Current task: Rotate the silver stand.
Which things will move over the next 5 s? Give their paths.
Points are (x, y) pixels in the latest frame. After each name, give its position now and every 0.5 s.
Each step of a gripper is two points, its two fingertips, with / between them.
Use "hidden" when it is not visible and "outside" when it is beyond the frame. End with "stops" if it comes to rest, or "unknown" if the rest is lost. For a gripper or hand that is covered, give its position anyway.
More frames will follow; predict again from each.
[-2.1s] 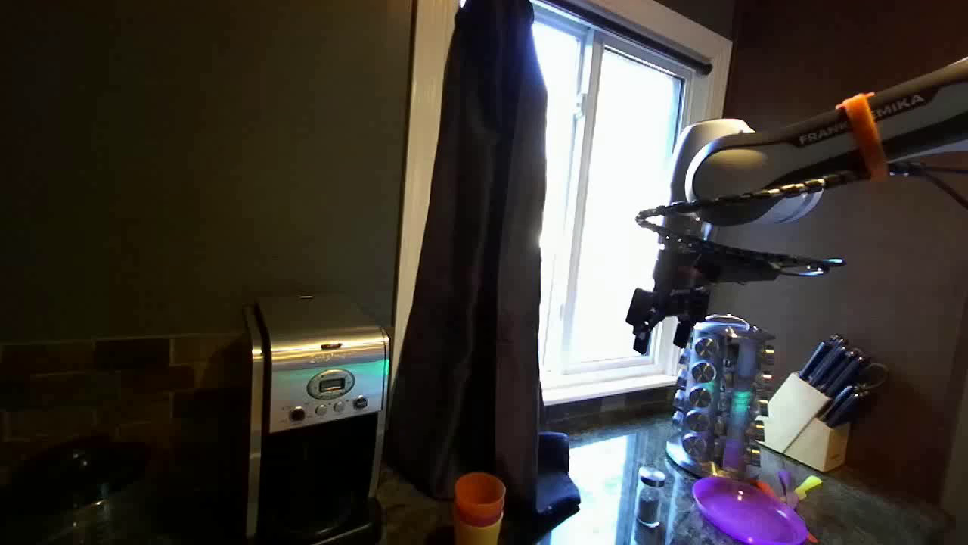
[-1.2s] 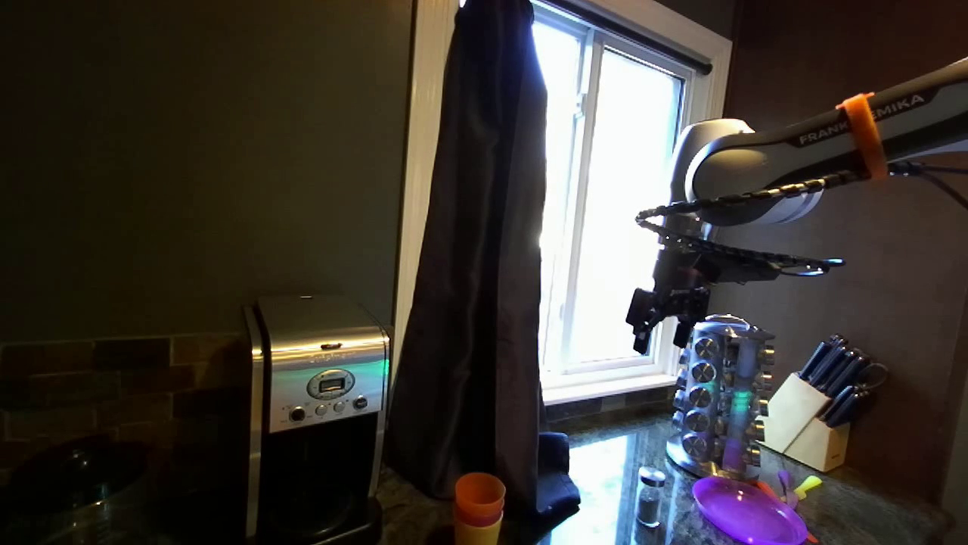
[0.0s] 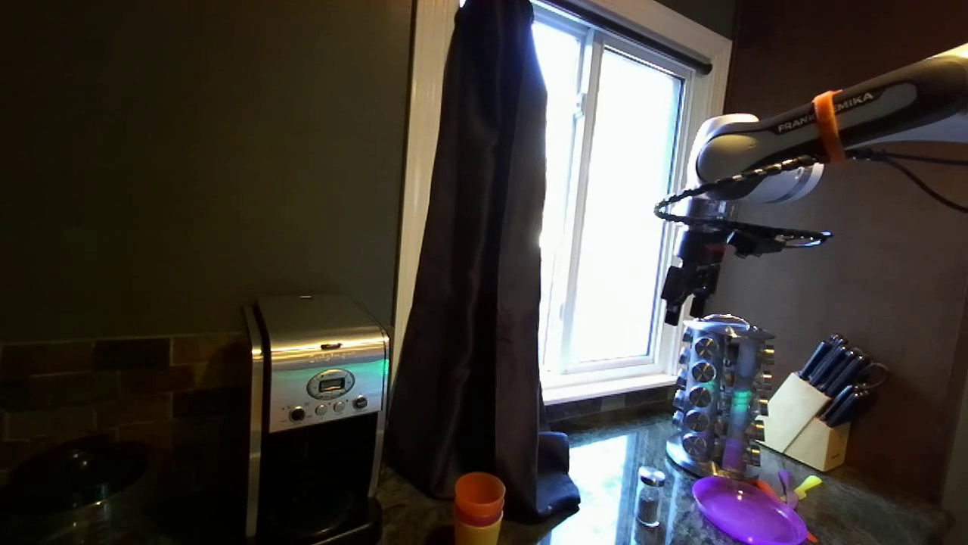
gripper: (695, 318)/(673, 325) (702, 300)/(697, 316) (704, 300)/(705, 317) (704, 297)/(705, 313) (713, 296)/(719, 307) (719, 301)/(727, 313) (725, 317)/(732, 323) (728, 319)/(729, 320) stops

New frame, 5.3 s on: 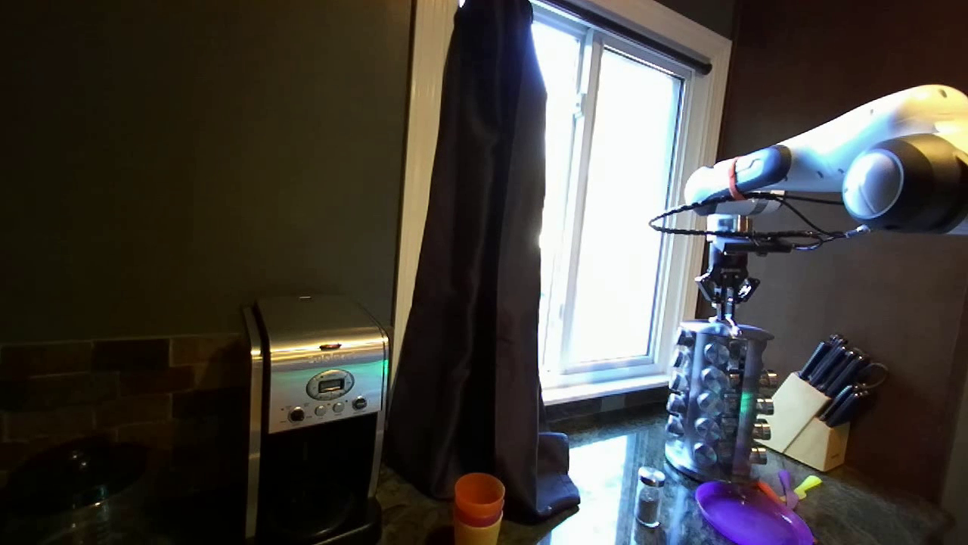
gripper: (732, 320)/(724, 320) (736, 321)/(728, 320) (737, 321)/(729, 320) (732, 320)/(724, 319) (731, 319)/(724, 318) (734, 320)/(727, 319) (741, 320)/(718, 318) (758, 305)/(719, 305) (779, 289)/(734, 290) (766, 288)/(725, 291) (750, 292)/(717, 295)

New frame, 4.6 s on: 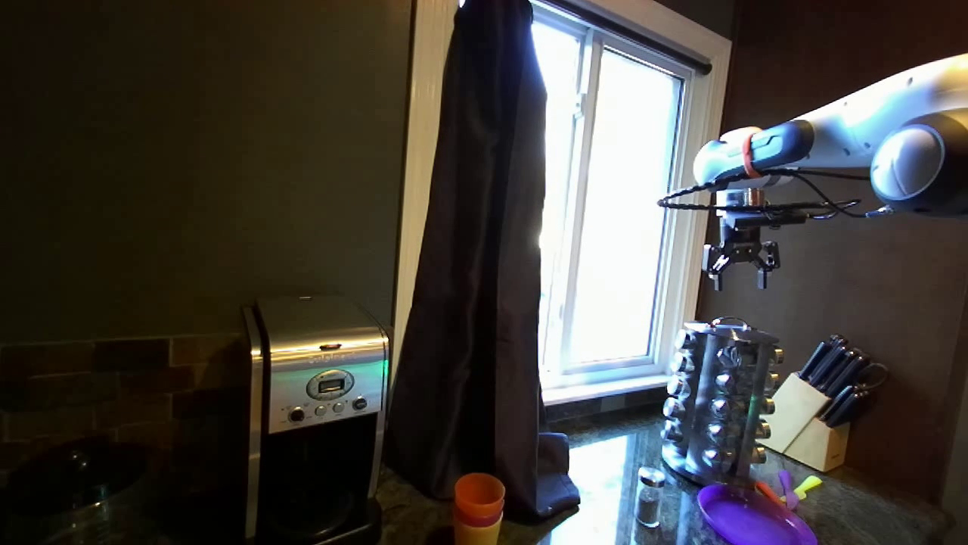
gripper: (763, 288)/(723, 291) (748, 293)/(718, 297) (744, 298)/(728, 303) (744, 299)/(745, 303) (742, 299)/(747, 304) (740, 299)/(747, 304) (730, 299)/(750, 304) (722, 310)/(747, 315) (725, 318)/(740, 322) (732, 321)/(738, 322) (741, 323)/(745, 324)

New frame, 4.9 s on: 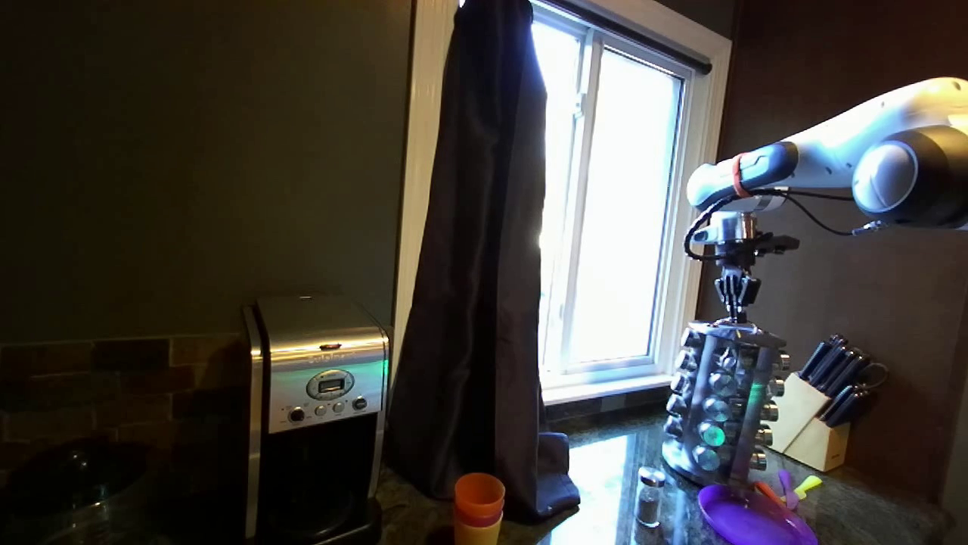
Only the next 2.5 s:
gripper: (738, 323)/(743, 323) (740, 324)/(742, 324) (736, 323)/(736, 323) (734, 323)/(734, 322) (732, 314)/(729, 311) (738, 281)/(729, 281)

